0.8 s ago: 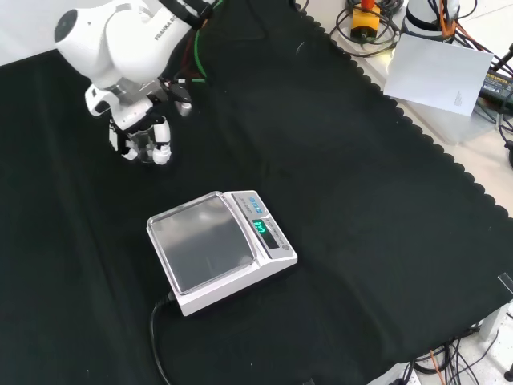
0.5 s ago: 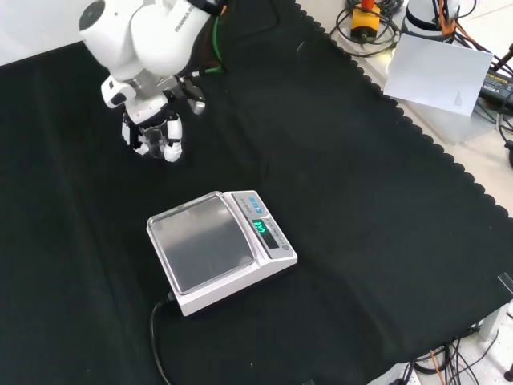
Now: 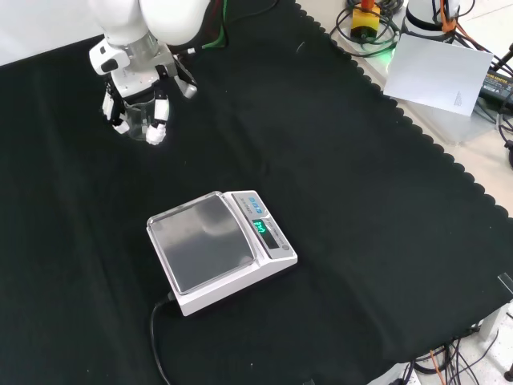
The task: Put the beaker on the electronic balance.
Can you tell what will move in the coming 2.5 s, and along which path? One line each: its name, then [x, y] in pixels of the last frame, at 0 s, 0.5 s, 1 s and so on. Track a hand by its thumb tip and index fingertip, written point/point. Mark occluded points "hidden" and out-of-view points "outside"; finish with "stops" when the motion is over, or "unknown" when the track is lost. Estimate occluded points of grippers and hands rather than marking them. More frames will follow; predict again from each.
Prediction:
clear glass beaker: [140, 120] [144, 124] [166, 159] [188, 194] [200, 213] [205, 220]
white robot hand: [153, 139]/[123, 129] [161, 144]/[124, 136] [185, 179]/[149, 174] [209, 215]/[174, 213] [222, 233]/[186, 234] [227, 238]/[193, 241]

